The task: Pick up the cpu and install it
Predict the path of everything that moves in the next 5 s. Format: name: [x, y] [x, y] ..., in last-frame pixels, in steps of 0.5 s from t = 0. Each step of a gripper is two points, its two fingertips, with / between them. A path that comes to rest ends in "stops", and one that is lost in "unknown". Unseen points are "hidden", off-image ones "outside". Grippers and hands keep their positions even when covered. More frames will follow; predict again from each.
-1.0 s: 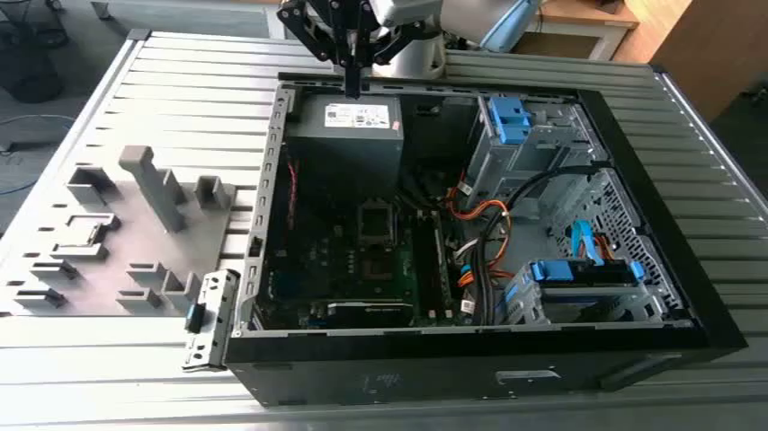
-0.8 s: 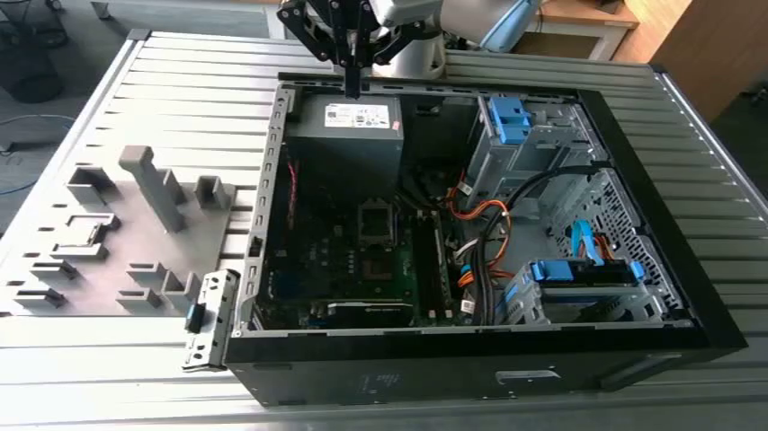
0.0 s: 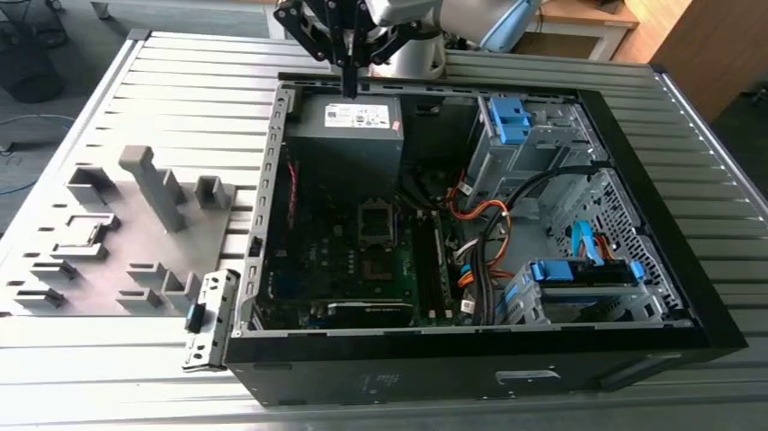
gripper: [352, 95]/[352, 95] [348, 95]/[347, 95] [343, 95]/[342, 95] [339, 94]/[339, 94] [338, 94]/[337, 94] [338, 94]/[337, 94] [337, 94]/[337, 94] [330, 94]/[330, 94] [324, 94]/[323, 94] stops

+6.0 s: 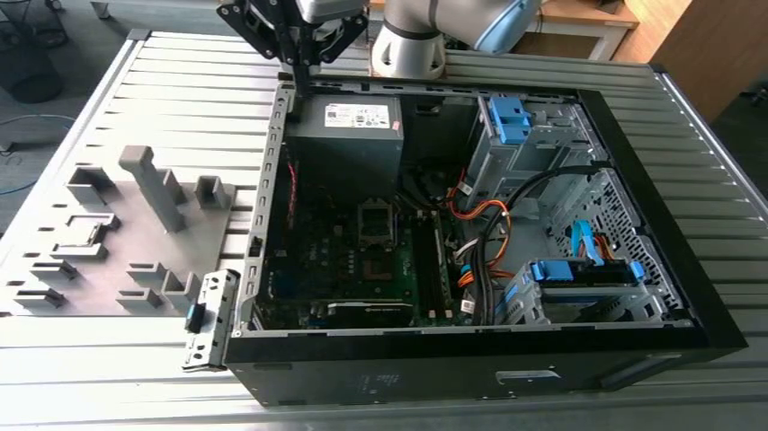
gripper: [307, 95]/[307, 95] [296, 95]/[296, 95] [286, 95]/[285, 95] [276, 95]/[275, 95] [267, 95]/[266, 95] [263, 95]/[262, 95] stops

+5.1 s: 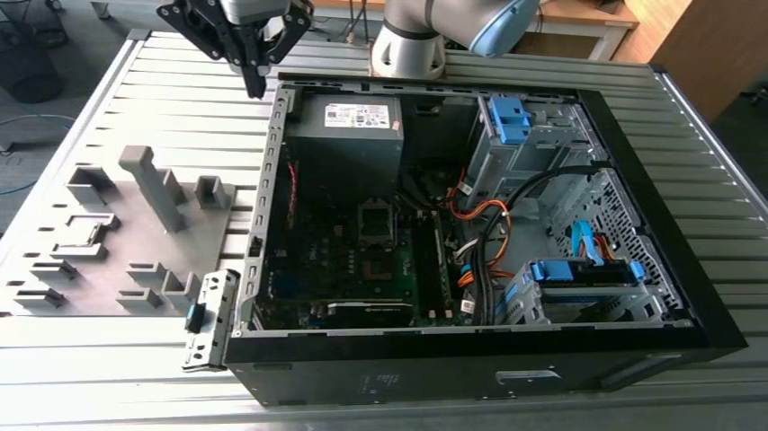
gripper: [260, 97]/[259, 97] [258, 98]/[257, 98] [255, 99]/[255, 99] [247, 101]/[247, 101] [236, 103]/[236, 103] [229, 103]/[228, 103] [228, 103]/[228, 103] [226, 103]/[226, 103] [223, 104]/[222, 104] [219, 104]/[218, 104] [211, 105]/[211, 105]

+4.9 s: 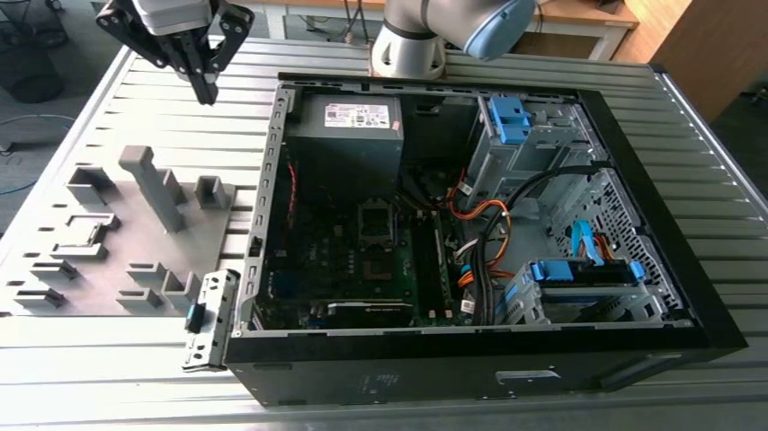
gripper: [213, 105]/[213, 105] [202, 106]/[201, 106] [188, 106]/[188, 106] [174, 107]/[174, 107] [164, 108]/[163, 108] [163, 108]/[162, 108] [156, 109]/[155, 109] [155, 109]/[154, 109] [145, 110]/[144, 110] [132, 111]/[131, 111] [119, 112]/[119, 112]

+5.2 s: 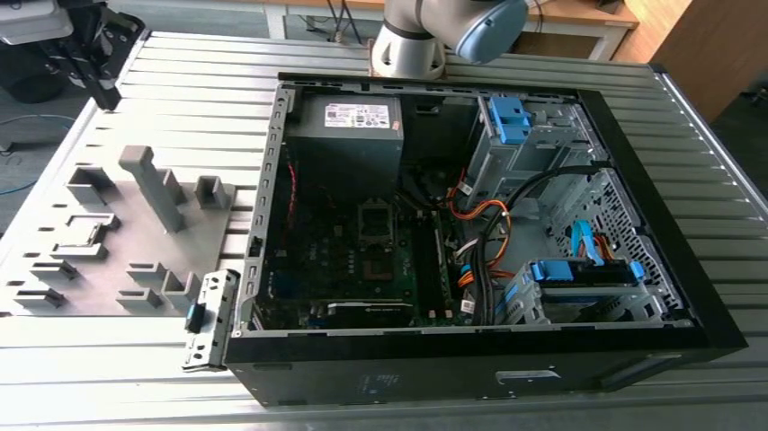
gripper: [115, 113]/[115, 113] [111, 115]/[110, 115] [107, 120]/[106, 120] [102, 129]/[101, 129] [96, 139]/[96, 139] [92, 150]/[91, 150] [92, 159]/[91, 159] [87, 163]/[87, 163] [84, 167]/[83, 167] stops

